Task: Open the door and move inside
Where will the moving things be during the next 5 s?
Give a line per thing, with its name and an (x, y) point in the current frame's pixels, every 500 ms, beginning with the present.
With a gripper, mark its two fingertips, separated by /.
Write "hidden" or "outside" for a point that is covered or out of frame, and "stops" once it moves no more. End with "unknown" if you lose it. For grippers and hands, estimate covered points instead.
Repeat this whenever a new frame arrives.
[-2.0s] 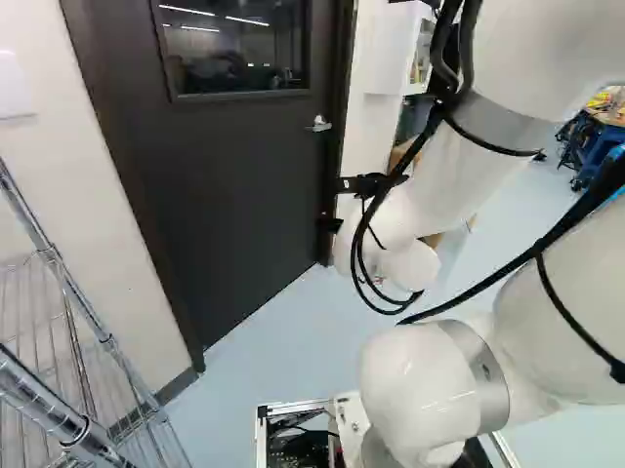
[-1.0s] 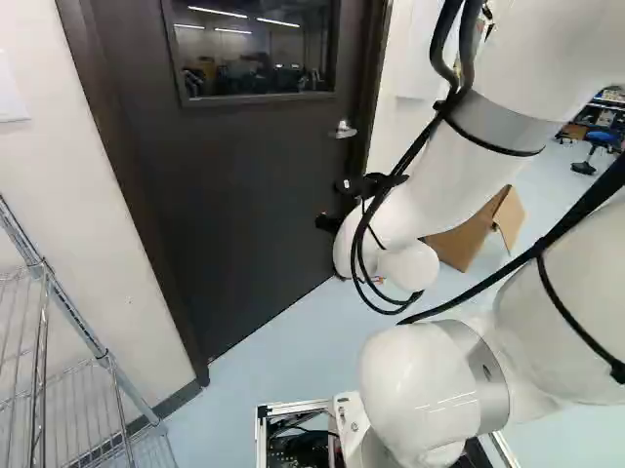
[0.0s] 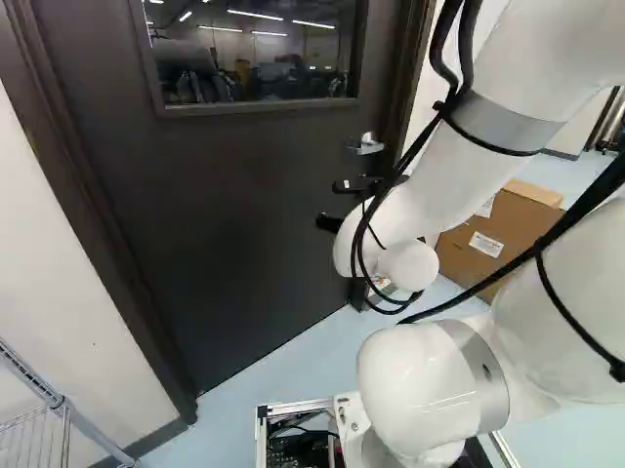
robot's right gripper: (323, 212)/(366, 210) (323, 211)/(365, 209) (323, 204)/(364, 203) (328, 188)/(368, 188) (336, 174)/(376, 174) (341, 162)/(381, 161) (342, 150)/(382, 146) (340, 139)/(380, 130) (333, 134)/(371, 120) (328, 135)/(364, 120) (327, 143)/(362, 128)

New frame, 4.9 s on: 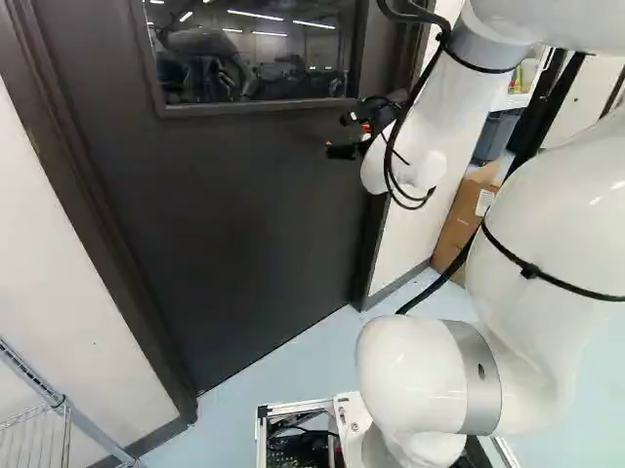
robot's right gripper: (327, 141)/(363, 126) (327, 151)/(361, 137) (325, 162)/(359, 148) (326, 173)/(359, 161) (326, 184)/(359, 172) (326, 182)/(359, 170) (327, 174)/(362, 161) (328, 164)/(364, 150) (327, 153)/(362, 137) (325, 149)/(359, 133) (326, 148)/(360, 132)

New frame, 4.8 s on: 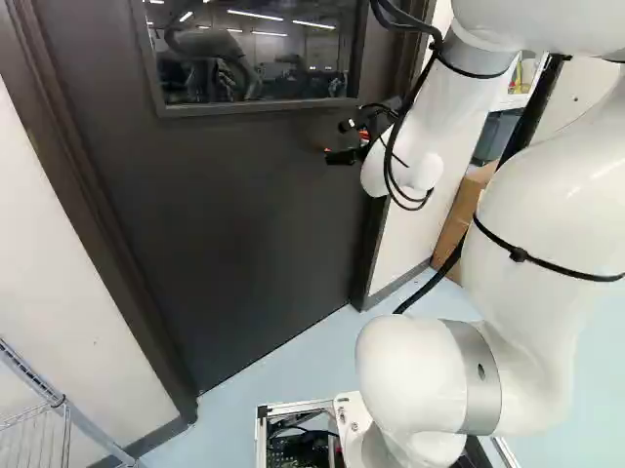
dark door with window: (235, 159) (235, 159) (235, 159) (235, 159) (234, 158) (233, 158) (232, 157) (230, 156) (226, 154) (220, 152) (213, 151)
robot's right gripper: (326, 148)/(360, 133) (326, 150)/(360, 135) (325, 160)/(358, 146) (324, 168)/(355, 155) (323, 177)/(354, 165) (323, 182)/(353, 170) (316, 184)/(345, 170) (308, 181)/(335, 167) (295, 179)/(321, 163) (279, 178)/(304, 160) (266, 178)/(290, 159)

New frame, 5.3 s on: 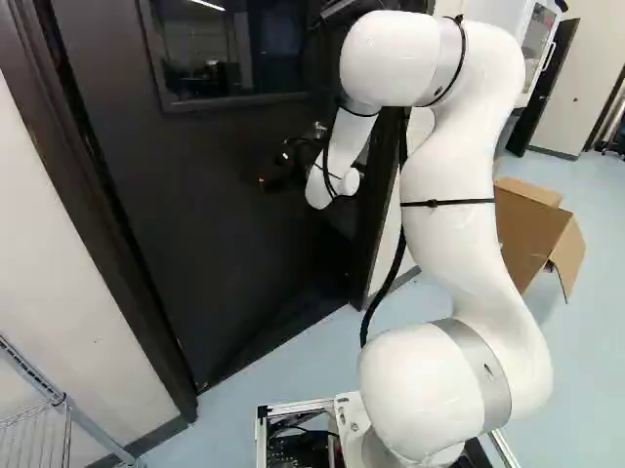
dark door with window: (210, 150) (203, 148) (196, 147) (189, 146) stops
robot's right gripper: (257, 179)/(280, 159) (242, 180)/(264, 159) (230, 179)/(252, 158) (239, 176)/(261, 156) (255, 172)/(280, 155) (271, 170)/(298, 156) (286, 171)/(315, 158) (300, 172)/(332, 162) (310, 174)/(345, 168) (320, 180)/(358, 177) (331, 189)/(372, 189)

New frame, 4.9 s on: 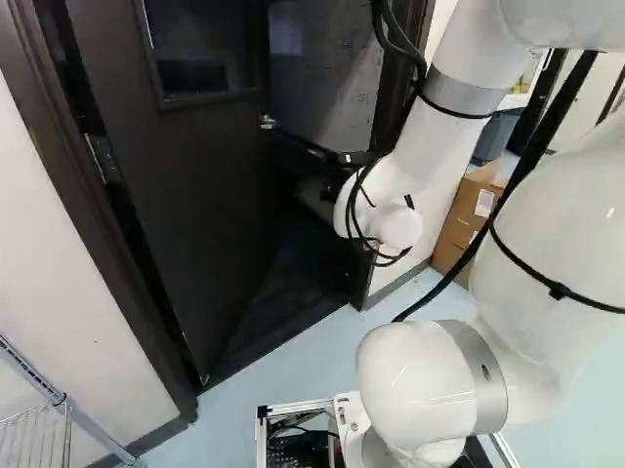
dark door with window: (186, 145) (186, 145) (205, 143) (248, 139) (265, 144) (278, 150) (274, 165) (272, 168) stops
robot's right gripper: (329, 187)/(369, 187) (337, 193)/(379, 195) (337, 194)/(379, 196) (337, 194)/(379, 196) (337, 194)/(379, 196) (337, 194)/(379, 196) (337, 194)/(379, 196) (337, 194)/(379, 196) (336, 192)/(377, 195) (331, 189)/(371, 192) (323, 186)/(362, 191)

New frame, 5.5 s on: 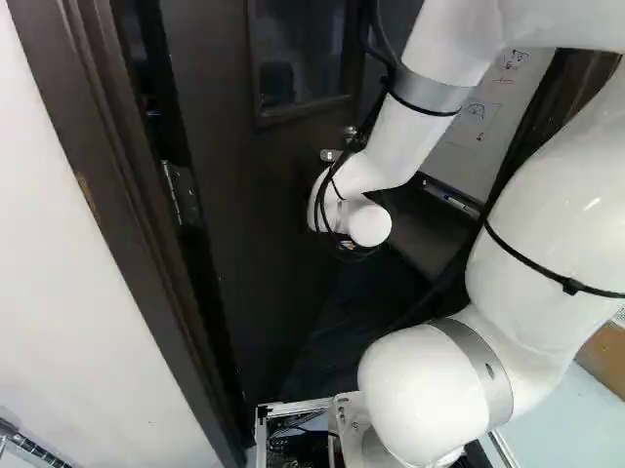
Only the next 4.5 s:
dark door with window: (269, 171) (262, 169) (255, 168) (246, 166) (237, 165) (228, 165) (218, 165) (207, 166) (200, 167) (197, 167)
robot's right gripper: (311, 186)/(351, 189) (299, 185)/(338, 187) (286, 185)/(325, 185) (272, 186)/(311, 184) (259, 186)/(298, 183) (248, 186)/(287, 181) (237, 186)/(276, 180) (226, 186)/(265, 179) (221, 188)/(260, 179) (216, 191)/(254, 179)

